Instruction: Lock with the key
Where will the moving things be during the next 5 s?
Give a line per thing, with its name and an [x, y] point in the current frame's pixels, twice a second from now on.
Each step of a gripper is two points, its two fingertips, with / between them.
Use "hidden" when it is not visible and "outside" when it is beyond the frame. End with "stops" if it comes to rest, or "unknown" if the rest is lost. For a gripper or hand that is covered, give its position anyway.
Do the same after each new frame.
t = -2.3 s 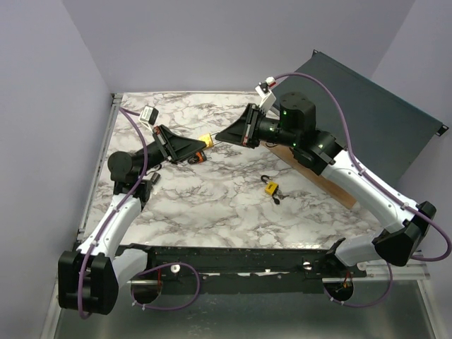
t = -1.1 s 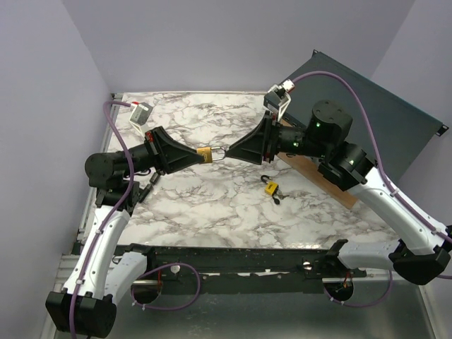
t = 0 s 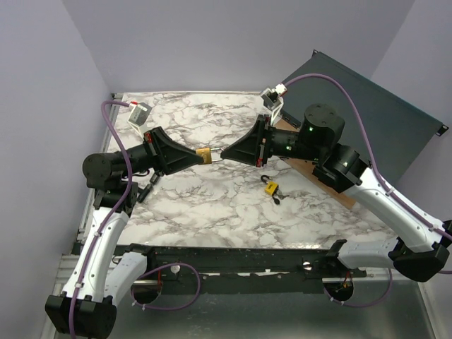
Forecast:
brass padlock: [209, 155] [210, 156] [214, 155] [215, 152] [212, 150] [208, 150] [206, 148] [206, 146] [207, 145] [209, 146] [212, 149]
robot's left gripper: [203, 156]/[203, 156] [205, 159]/[205, 159] [211, 157]/[211, 157] [214, 156]/[214, 156] [211, 154]/[211, 154] [206, 155]/[207, 155] [206, 153]/[206, 153] [206, 151]/[206, 151] [209, 150]/[209, 150] [211, 151]/[212, 151] [213, 156]/[213, 156]
robot's right gripper: [221, 152]/[222, 152] [220, 155]/[220, 155] [220, 153]/[220, 152] [221, 151]/[221, 150] [217, 147]/[217, 147] [212, 147]/[212, 147] [208, 145]/[209, 145] [207, 143]/[208, 143] [209, 142]/[209, 142] [210, 144]/[210, 143] [215, 149]/[216, 149]

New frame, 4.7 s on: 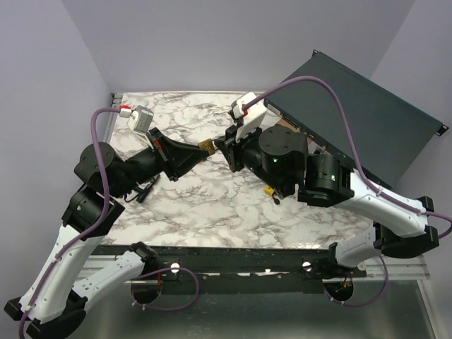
brass padlock: [210, 146] [213, 151] [206, 155] [199, 158] [204, 163] [208, 168] [212, 172] [214, 175] [216, 177] [224, 172] [220, 166]
small silver key: hidden hidden hidden hidden hidden [195, 170] [198, 177] [199, 180] [201, 182] [205, 184] hidden
robot's left gripper: [212, 151]/[212, 151] [213, 157]/[213, 157] [213, 158]/[218, 163] [205, 157]/[212, 165] [200, 158]/[206, 167] [204, 165]/[207, 175] [207, 174]/[207, 183] [206, 180]/[206, 182] [206, 183]/[206, 183] [206, 184]/[206, 184] [207, 157]/[207, 157]
robot's right gripper: [211, 144]/[211, 143] [216, 150]/[216, 149] [209, 153]/[209, 153] [206, 156]/[206, 156] [209, 159]/[210, 159] [215, 163]/[215, 163] [222, 166]/[223, 166] [220, 168]/[221, 168] [223, 170]/[223, 170] [236, 167]/[237, 166] [214, 163]/[214, 163]

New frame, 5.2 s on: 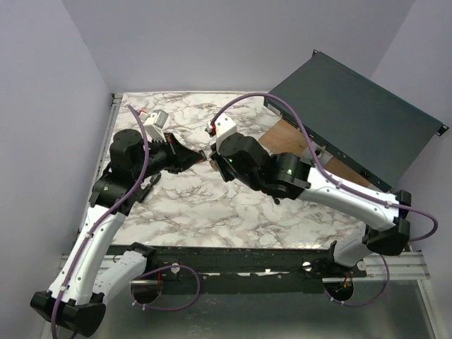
brass padlock: [215, 164] [219, 172] hidden hidden [210, 184] stops
robot's left gripper: [202, 155]/[202, 155] [201, 172]/[201, 171] [205, 183]/[205, 183] [198, 190]/[207, 183] [187, 183]/[197, 176] [183, 183]/[194, 175] [184, 182]/[194, 175] [188, 174]/[199, 168] stops
robot's right gripper: [218, 159]/[218, 159] [220, 167]/[220, 166] [217, 169]/[217, 169] [214, 174]/[215, 174] [211, 179]/[211, 179] [211, 181]/[215, 180] [214, 182]/[222, 180] [244, 175]/[264, 175] [265, 180]/[284, 184] [267, 182]/[282, 185] [268, 185]/[279, 187]

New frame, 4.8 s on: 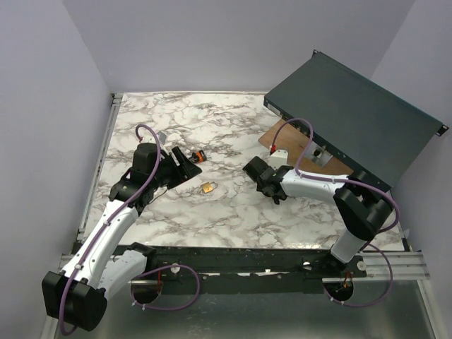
yellow padlock with black shackle: [270, 187] [265, 190] [245, 165] [236, 165] [233, 161] [233, 160] [233, 160] [234, 160] [233, 159] [231, 158] [232, 155]
robot's left gripper: [189, 176]/[201, 170] [190, 176]/[202, 170] [204, 156]/[215, 158] [213, 147]/[223, 153] [222, 159]/[227, 169] [220, 160]/[224, 170] [213, 143]/[219, 154] [226, 148]/[231, 159] [224, 158]/[227, 166] [222, 161]/[224, 164] [221, 155]/[223, 157]
robot's right gripper: [267, 185]/[281, 187] [267, 186]/[274, 187] [244, 161]/[253, 160] [237, 164]/[245, 160] [232, 161]/[237, 156] [234, 160]/[239, 155] [233, 160]/[238, 155] [233, 159]/[239, 153] [233, 157]/[239, 152] [231, 155]/[237, 150] [233, 153]/[240, 149]

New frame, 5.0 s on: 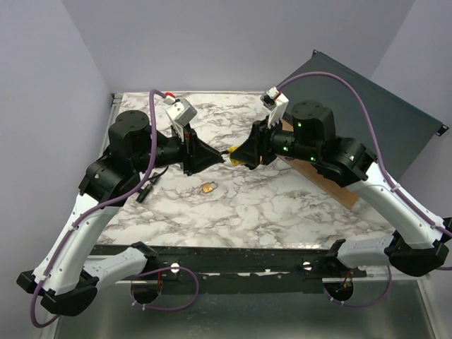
yellow padlock with black shackle: [232, 155] [232, 156] [232, 155] [230, 153] [218, 149] [218, 160] [221, 169] [222, 169] [221, 165] stops
robot's left gripper: [221, 155]/[223, 157] [223, 155]/[225, 157] [222, 156]/[224, 158] [222, 155]/[222, 155] [208, 152]/[208, 152] [206, 162]/[206, 162] [206, 172]/[206, 172] [207, 171]/[207, 171] [207, 167]/[207, 167] stops
robot's right gripper: [233, 153]/[240, 149] [232, 154]/[239, 150] [232, 154]/[239, 150] [231, 152]/[238, 148] [226, 151]/[241, 137] [238, 168]/[240, 138] [239, 178]/[232, 146] [230, 175]/[224, 154] [222, 175]/[219, 163] [223, 171]/[221, 160] [223, 170]/[221, 160]

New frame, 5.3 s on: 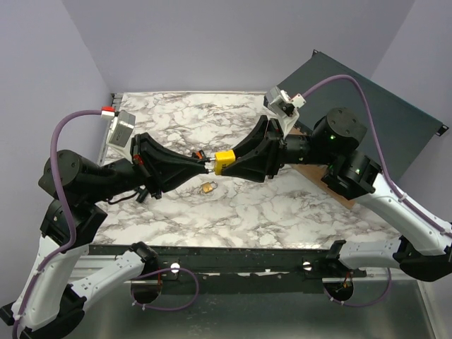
robot's left gripper: [207, 164]/[207, 164] [208, 159]/[208, 159] [207, 161]/[207, 161] [206, 161]/[206, 161] [207, 163]/[207, 163] [212, 164]/[212, 164] [216, 166]/[216, 166] [219, 167]/[219, 167] [223, 167]/[223, 167] [223, 166]/[223, 166] [210, 166]/[210, 166]
robot's right gripper: [221, 170]/[219, 161] [215, 175]/[214, 166] [213, 173]/[214, 165] [211, 170]/[213, 163] [211, 169]/[214, 163] [213, 170]/[217, 163] [214, 170]/[219, 164] [216, 170]/[220, 164] [218, 171]/[222, 164] [218, 170]/[223, 163] [210, 169]/[213, 162]

